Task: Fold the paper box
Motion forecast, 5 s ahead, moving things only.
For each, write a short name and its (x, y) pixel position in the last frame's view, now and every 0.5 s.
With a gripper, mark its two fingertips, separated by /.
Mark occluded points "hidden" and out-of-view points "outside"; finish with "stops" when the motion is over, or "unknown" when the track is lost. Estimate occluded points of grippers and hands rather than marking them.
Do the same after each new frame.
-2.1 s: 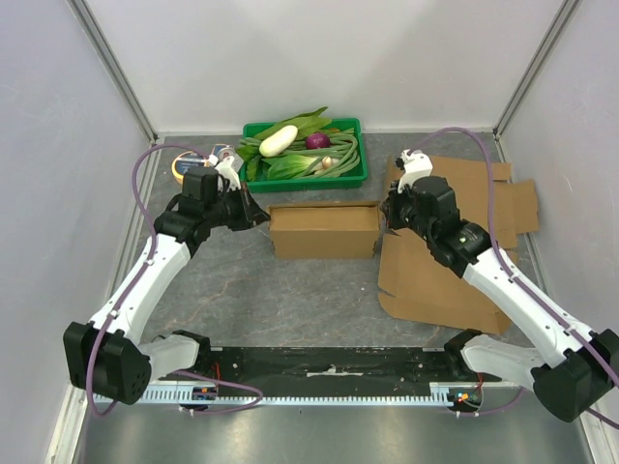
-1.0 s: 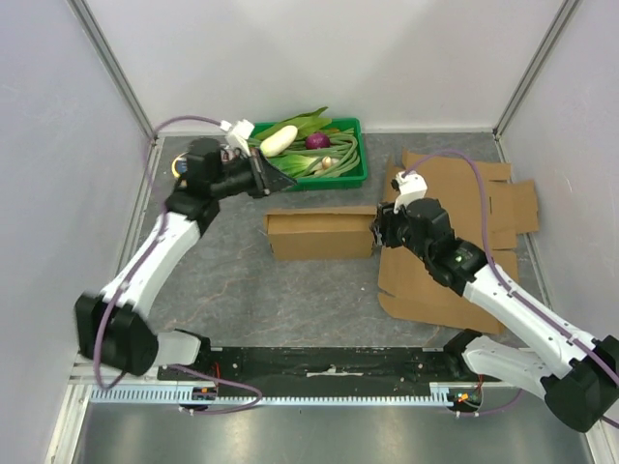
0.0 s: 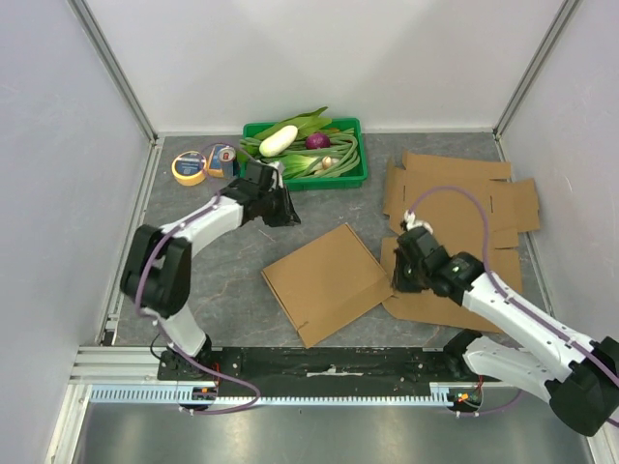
folded brown cardboard box: (327, 284) (316, 282) (313, 279) (311, 277) (309, 276) (313, 278) (312, 278) (311, 278) (310, 280) (309, 284) (308, 286)
robot's left gripper: (295, 223)/(299, 222) (303, 243)/(305, 242) (286, 240)/(292, 239) (292, 224)/(297, 223) (297, 232)/(299, 232) (274, 227)/(281, 226) (275, 269)/(278, 268) (263, 271)/(271, 269) (268, 293)/(271, 293) (257, 289)/(265, 287) (259, 309)/(262, 308)
robot's right gripper: (391, 284)/(391, 284) (363, 299)/(363, 299) (354, 287)/(354, 287) (382, 263)/(382, 263) (364, 260)/(364, 260) (370, 271)/(370, 271) (339, 309)/(339, 309) (358, 305)/(358, 305) (340, 328)/(340, 328) (354, 320)/(354, 320) (335, 340)/(335, 340)

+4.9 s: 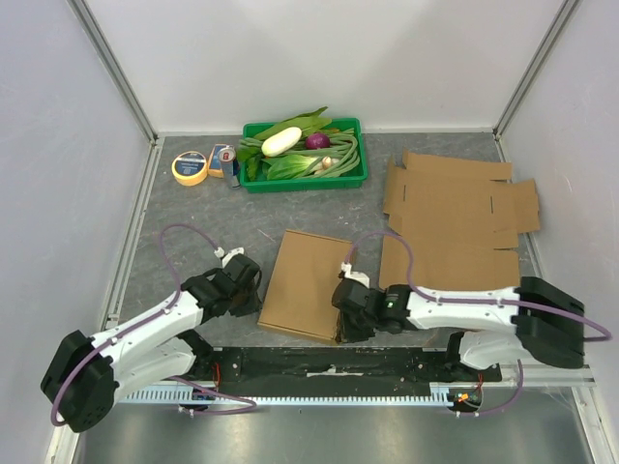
folded brown cardboard box: (308, 286) (308, 285) (300, 274) (275, 275) (246, 280) (216, 286) (209, 289) (200, 292) (195, 294) stops
unfolded cardboard box blank: (453, 240) (453, 240) (453, 240) (453, 240) (453, 240) (453, 240) (453, 240) (453, 240) (453, 240) (453, 240) (439, 243)
robot's left gripper: (257, 308)/(261, 307) (260, 308)/(263, 308) (239, 271)/(255, 264) (256, 242)/(272, 238) (264, 239)/(278, 236) (232, 222)/(253, 218) (260, 224)/(265, 221) (219, 237)/(219, 237) (235, 222)/(254, 210) (371, 254)/(389, 255) (393, 259)/(393, 259)
robot's right gripper: (338, 340)/(338, 340) (335, 334)/(335, 334) (351, 282)/(351, 282) (333, 246)/(351, 248) (298, 256)/(306, 258) (231, 240)/(239, 244) (308, 258)/(326, 256) (343, 247)/(363, 243) (393, 226)/(421, 234) (456, 197)/(482, 215) (443, 193)/(468, 208)

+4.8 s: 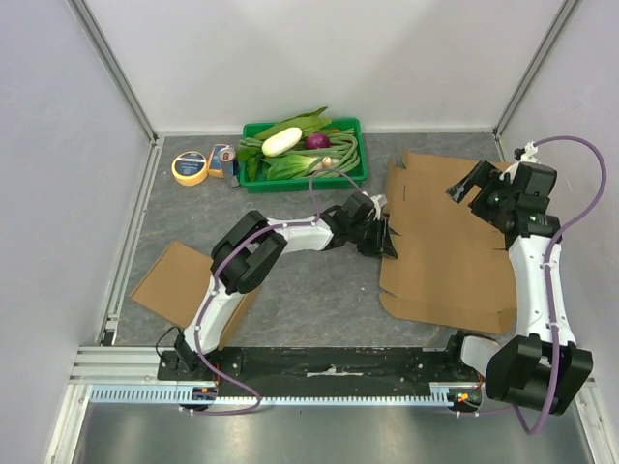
unfolded cardboard box blank: (453, 240) (408, 250) (380, 266) (375, 276) (375, 277) (374, 276) (374, 272) (374, 276) (374, 276) (378, 277) (383, 273)
robot's left gripper: (389, 258)/(396, 258) (356, 246)/(356, 246) (303, 261)/(311, 263) (341, 190)/(357, 201) (355, 190)/(359, 193) (357, 185)/(360, 187) (358, 178)/(361, 180) (352, 177)/(367, 187) (341, 191)/(349, 195) (354, 204)/(355, 204) (354, 189)/(354, 189)
robot's right gripper: (450, 191)/(475, 207) (417, 204)/(444, 211) (391, 198)/(415, 203) (412, 185)/(436, 199) (418, 175)/(441, 189) (414, 170)/(439, 174) (416, 167)/(440, 170) (416, 169)/(441, 171) (416, 168)/(441, 170) (416, 168)/(440, 170) (416, 171)/(433, 166)

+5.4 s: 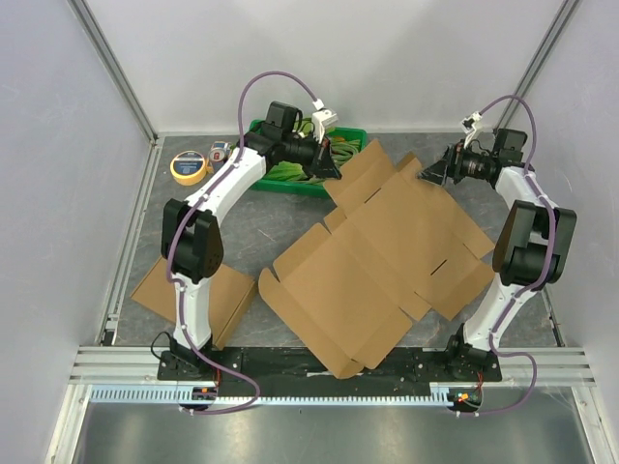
unfolded cardboard box blank: (374, 259) (368, 259) (358, 246) (357, 243) (354, 240) (351, 236) (356, 225) (357, 231) (357, 232) (357, 238) (365, 246)
robot's left gripper: (342, 177)/(342, 177) (323, 169)/(328, 171) (348, 139)/(351, 140) (362, 145)/(367, 148) (342, 131)/(353, 134) (376, 144)/(376, 144) (314, 171)/(326, 176) (291, 171)/(292, 170) (316, 188)/(316, 188) (321, 205)/(322, 205) (300, 206)/(323, 211)
robot's right gripper: (417, 175)/(428, 169) (407, 175)/(407, 175) (384, 154)/(384, 154) (379, 155)/(379, 155) (379, 155)/(379, 155) (378, 149)/(378, 149) (382, 144)/(382, 144) (383, 145)/(383, 145) (384, 142)/(384, 142) (373, 149)/(373, 149) (378, 151)/(378, 151)

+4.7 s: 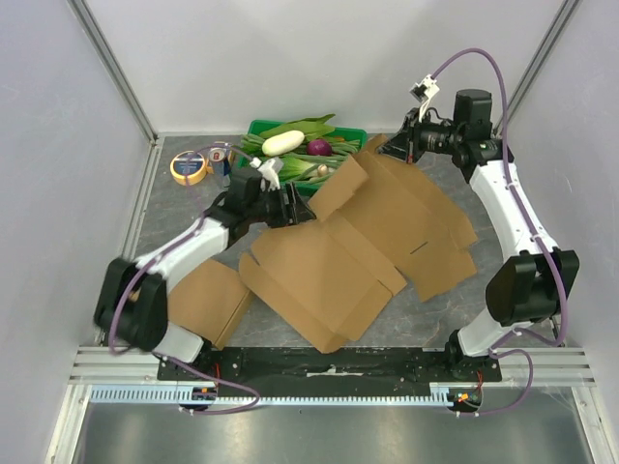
unfolded cardboard box blank: (357, 245) (371, 249) (375, 258) (372, 258) (366, 263) (361, 267) (359, 265) (362, 261) (366, 264) stops
robot's left gripper: (299, 218)/(315, 216) (320, 179)/(344, 185) (334, 162)/(349, 167) (344, 162)/(344, 162) (328, 180)/(328, 180) (318, 182)/(318, 182) (314, 182)/(314, 182) (312, 183)/(313, 183) (293, 191)/(312, 194) (274, 220)/(290, 219) (296, 244)/(313, 246)
robot's right gripper: (378, 149)/(378, 149) (367, 162)/(367, 162) (359, 167)/(359, 167) (354, 164)/(354, 164) (375, 147)/(409, 146) (382, 168)/(388, 198) (375, 170)/(374, 192) (370, 186)/(370, 187) (372, 202)/(372, 202) stops

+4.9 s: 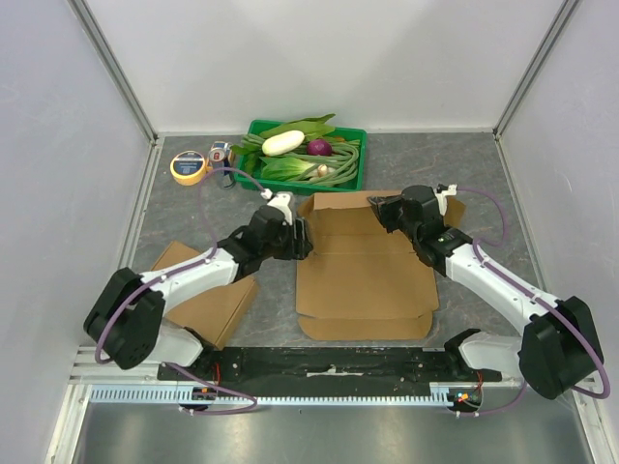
unfolded cardboard box blank: (368, 265) (366, 261) (367, 263) (367, 262) (366, 262) (364, 262) (361, 265) (362, 260) (360, 258) stops
robot's left gripper: (293, 244)/(311, 246) (311, 233)/(328, 234) (286, 230)/(305, 232) (313, 225)/(322, 228) (307, 221)/(327, 226) (311, 215)/(324, 218) (308, 220)/(325, 222) (314, 213)/(314, 213) (314, 213)/(315, 213) (309, 210)/(309, 210) (300, 226)/(327, 233)
robot's right gripper: (371, 200)/(371, 200) (372, 200)/(372, 200) (371, 202)/(371, 202) (370, 202)/(370, 202) (369, 201)/(369, 201) (367, 202)/(367, 202) (364, 203)/(364, 203) (366, 200)/(366, 200) (364, 199)/(364, 199) (362, 199)/(362, 199) (357, 200)/(357, 200)

